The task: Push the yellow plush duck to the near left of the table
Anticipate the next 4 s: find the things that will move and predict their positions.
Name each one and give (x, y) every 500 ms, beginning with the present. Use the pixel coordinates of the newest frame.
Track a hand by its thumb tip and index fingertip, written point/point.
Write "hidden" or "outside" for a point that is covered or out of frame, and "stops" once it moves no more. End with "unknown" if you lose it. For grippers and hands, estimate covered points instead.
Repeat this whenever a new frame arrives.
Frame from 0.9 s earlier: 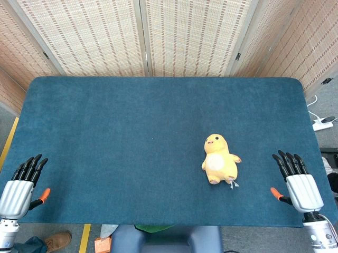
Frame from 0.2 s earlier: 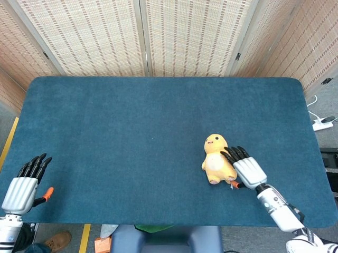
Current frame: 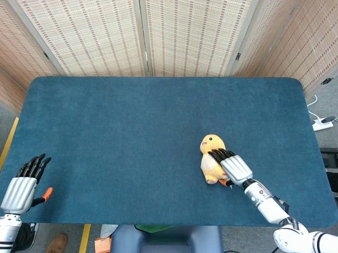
yellow plush duck: (214, 160) (180, 166) (147, 176) (150, 176) (150, 176) (149, 175) (146, 170) (124, 170) (91, 170)
left robot hand: (51, 188)/(51, 158) (52, 189)/(51, 158) (49, 190)/(48, 159) (59, 193)/(61, 162) (105, 205)/(116, 175) (151, 205)/(170, 182) (158, 189)/(170, 174) (139, 182)/(147, 169) (107, 181)/(114, 167)
right robot hand: (220, 180)/(209, 153) (192, 186)/(176, 165) (157, 190)/(141, 174) (176, 198)/(156, 172) (238, 198)/(229, 163) (270, 202)/(271, 164) (270, 210)/(268, 170) (268, 213)/(262, 174) (261, 215)/(253, 177)

